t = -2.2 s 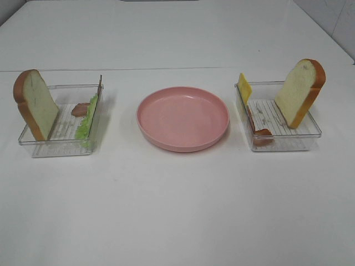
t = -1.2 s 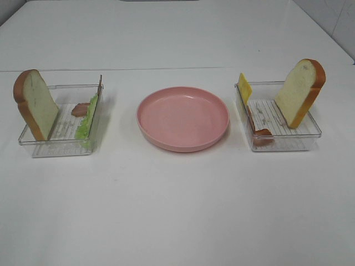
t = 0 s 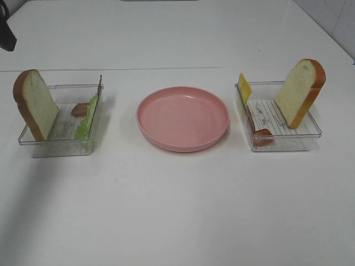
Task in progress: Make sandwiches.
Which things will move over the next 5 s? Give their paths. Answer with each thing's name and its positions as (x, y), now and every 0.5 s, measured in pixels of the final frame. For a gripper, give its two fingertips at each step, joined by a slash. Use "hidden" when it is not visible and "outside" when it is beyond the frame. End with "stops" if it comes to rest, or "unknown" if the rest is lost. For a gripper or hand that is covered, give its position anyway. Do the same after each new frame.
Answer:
white bread slice: (36, 105) (36, 105) (36, 105) (36, 105) (34, 92) (27, 30) (111, 41) (172, 77) (188, 98) (192, 112) (182, 118)
left gripper: (0, 48)/(12, 51) (0, 70)/(34, 74) (3, 90)/(52, 94) (16, 97)/(54, 100) (26, 81)/(38, 83) outside (126, 39)/(138, 37) (162, 69)/(172, 67) (178, 90)/(187, 88) (175, 104)/(197, 98) (149, 94)/(194, 86)

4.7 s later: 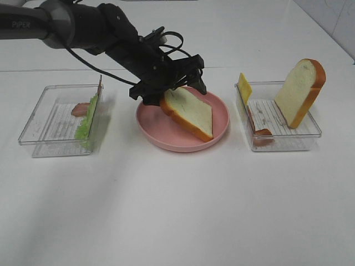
white bread slice: (187, 114) (179, 121) stops
left gripper: (157, 106)/(205, 94) (144, 86)/(186, 81) (124, 44)/(170, 49) outside (54, 25)/(105, 32) (52, 56)/(102, 62) (52, 85)/(101, 91) (63, 107)/(109, 113) (73, 120)/(109, 124) (87, 116)/(95, 119) (87, 113)/(94, 116)

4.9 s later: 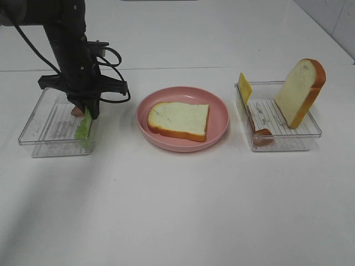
green lettuce leaf: (86, 121) (88, 103) (113, 81) (163, 54) (190, 81) (187, 105) (188, 112) (188, 116) (186, 118) stops
left gripper: (87, 116)/(95, 119) (87, 100)/(91, 102) (111, 77)/(115, 78) (161, 50)/(165, 51) (188, 77)/(192, 77) (179, 101)/(183, 102) (179, 108)/(183, 109) (166, 97)/(193, 99) (140, 66)/(185, 70) (115, 25)/(166, 31) (83, 8)/(137, 14)

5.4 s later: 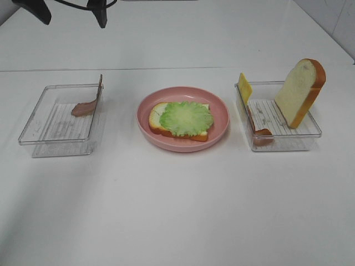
bacon strip: (90, 103) (90, 103) (90, 103) (90, 103) (90, 103) (90, 103) (90, 103) (93, 96) (109, 60) (155, 58) (203, 84)
left gripper: (47, 24)/(103, 28) (58, 50)/(110, 53) (69, 72)/(118, 75) (78, 85)/(123, 87) (79, 86)/(123, 88) (82, 87)/(122, 89) (91, 88)/(111, 89) (99, 81)/(102, 81) (106, 41)/(110, 42) (146, 36)/(150, 36) (195, 61)/(200, 61)

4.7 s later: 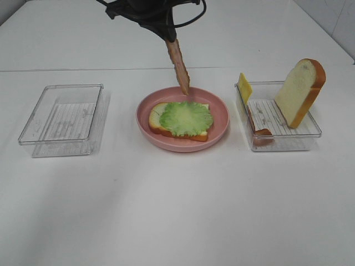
bacon strip: (178, 64) (220, 97) (203, 110) (193, 115) (188, 116) stops
left gripper: (169, 41)/(174, 42) (213, 74)/(217, 74) (191, 89)/(195, 90) (177, 98)/(180, 99) (161, 100)/(188, 102) (141, 74)/(185, 77) (128, 48)/(175, 52) outside outside outside outside

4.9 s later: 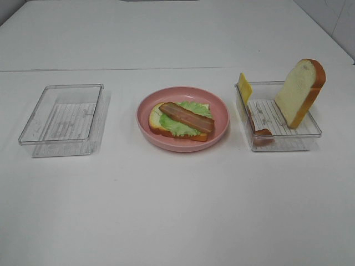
right gripper: outside outside outside outside outside outside outside (353, 124)/(354, 126) (323, 106)/(354, 109) (290, 104)/(342, 106) (255, 115)/(307, 109)

